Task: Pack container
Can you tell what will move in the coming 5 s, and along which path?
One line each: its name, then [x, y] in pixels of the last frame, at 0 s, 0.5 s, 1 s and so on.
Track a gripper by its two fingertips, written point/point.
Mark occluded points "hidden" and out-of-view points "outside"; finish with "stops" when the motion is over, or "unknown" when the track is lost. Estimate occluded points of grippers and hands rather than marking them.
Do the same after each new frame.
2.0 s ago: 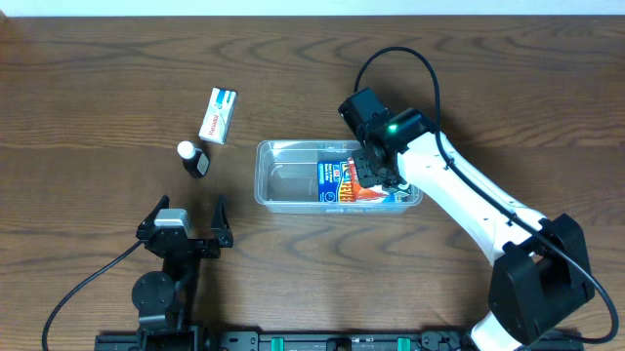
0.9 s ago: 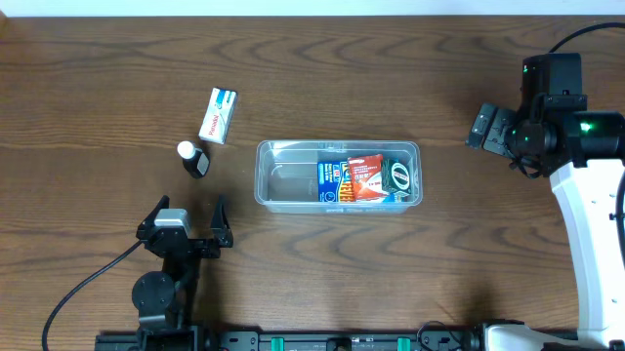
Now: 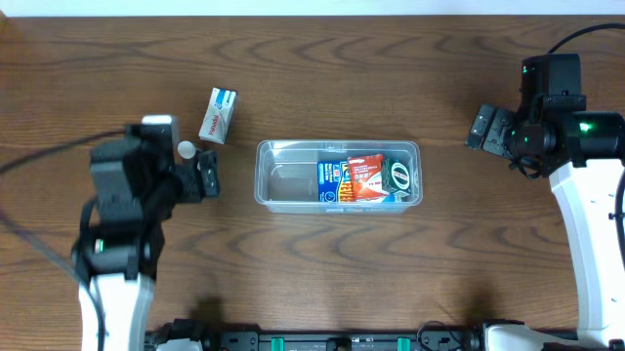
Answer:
robot's left gripper: [160, 154]/[213, 153] [168, 127]/[219, 131] [167, 129]/[216, 133] [168, 151]/[213, 152] [179, 151]/[206, 151] [179, 154]/[204, 154] [185, 154]/[196, 154] [180, 151]/[200, 151] [183, 145]/[195, 145] [184, 147]/[194, 147] [168, 140]/[180, 138]

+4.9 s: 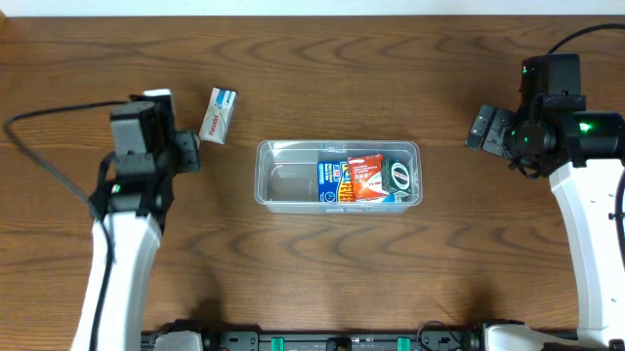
small dark bottle with white cap: hidden [226, 154] [274, 171] [283, 172] hidden hidden hidden [268, 165] stops
robot's left gripper: [168, 135]/[180, 134] [207, 146]/[219, 146] [255, 160]/[266, 162] [271, 157]/[282, 158] [261, 152]/[271, 153] [258, 153]/[274, 154] [262, 142]/[286, 144] [193, 99]/[236, 101] [170, 103]/[217, 102] [188, 118]/[231, 119] [195, 124]/[234, 125]

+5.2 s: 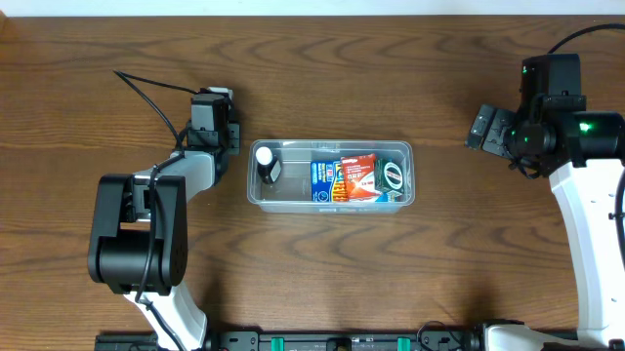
white Panadol box: [218, 115] hidden hidden [253, 134] [294, 174] [288, 253] [283, 282] stops
robot's left gripper: [204, 124]/[226, 125] [201, 122]/[224, 123] [179, 118]/[207, 118] [229, 149]/[257, 157] [269, 173]/[293, 186] [280, 178]/[304, 191] [283, 178]/[306, 191] [253, 228]/[284, 247] [258, 251]/[293, 266] [274, 257]/[307, 278] [271, 264]/[306, 280]

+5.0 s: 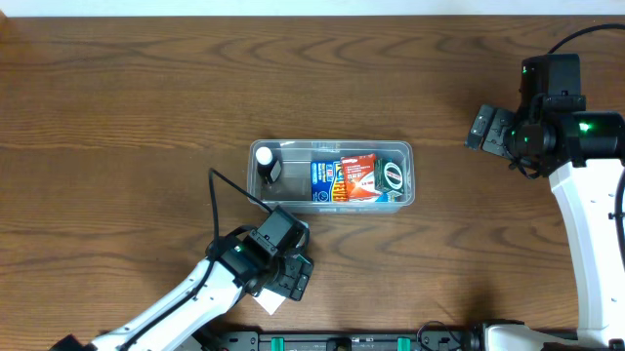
white Panadol box: [283, 282] [283, 282] [283, 282] [284, 284] [293, 294] [313, 284] [323, 234] [317, 185] hidden hidden hidden
robot's left gripper: [271, 264]/[306, 280] [267, 269]/[307, 285] [273, 265]/[313, 280] [288, 269]/[306, 276] [288, 280]/[306, 287] [315, 264]/[333, 271] [323, 213]/[340, 226] [311, 148]/[332, 157] [296, 142]/[317, 149] [288, 153]/[310, 156] [282, 157]/[312, 160]

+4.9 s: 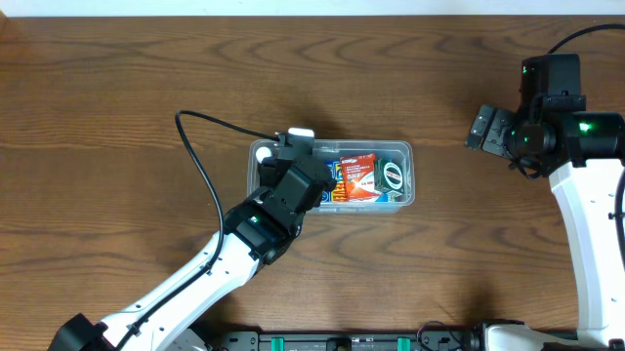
robot's left gripper: [282, 156]/[313, 160] [280, 157]/[313, 161] [280, 159]/[316, 164] [269, 153]/[313, 162] [236, 166]/[296, 177] [205, 188]/[268, 198] [158, 161]/[219, 157] [172, 163]/[227, 170] [177, 183]/[227, 187] [180, 195]/[231, 198] [178, 195]/[229, 198]

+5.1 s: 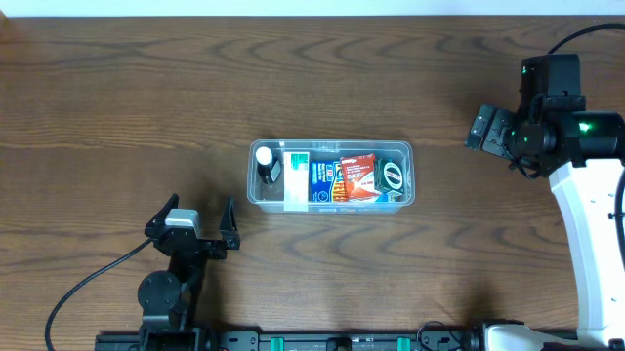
robot's right gripper: [477, 131]/[531, 151] [477, 131]/[531, 151] [494, 126]/[550, 148] [480, 163]/[535, 169] [455, 190]/[504, 188] [449, 196]/[496, 195] [449, 198]/[501, 193] stops

